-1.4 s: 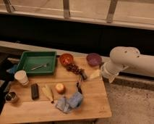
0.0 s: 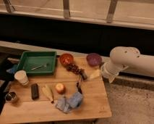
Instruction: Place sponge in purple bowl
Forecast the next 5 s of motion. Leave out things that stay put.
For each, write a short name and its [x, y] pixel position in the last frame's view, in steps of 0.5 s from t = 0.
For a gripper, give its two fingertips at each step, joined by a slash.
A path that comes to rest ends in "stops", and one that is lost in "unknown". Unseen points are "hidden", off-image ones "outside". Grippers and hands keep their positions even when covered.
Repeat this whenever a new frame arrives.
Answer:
blue sponge: [76, 100] [76, 100] [76, 100] [76, 100] [76, 100] [76, 100] [76, 100] [76, 100] [77, 100] [78, 98] [79, 95]
robot's right gripper: [92, 79]/[110, 81] [92, 79]/[110, 81] [92, 79]/[110, 81] [86, 84]/[103, 85] [78, 93]/[95, 93] [77, 94]/[93, 93] [76, 95]/[92, 94] [76, 96]/[89, 95] [79, 96]/[84, 96] [84, 92]/[85, 92] [85, 89]/[86, 89]

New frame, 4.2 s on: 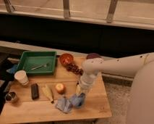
blue sponge: [77, 99] [78, 97] [79, 93] [83, 78] [87, 69] [89, 65] [91, 57] [92, 55] [94, 56] [95, 56] [96, 56]
robot's right gripper: [82, 95]/[83, 94] [84, 91]/[85, 91] [86, 87]/[87, 87] [90, 75]/[91, 75] [95, 62]/[96, 62] [96, 62]/[97, 62] [98, 54]/[99, 55] [98, 53]/[99, 53] [98, 53]/[99, 53] [102, 54]/[103, 55] [103, 54]/[105, 55]

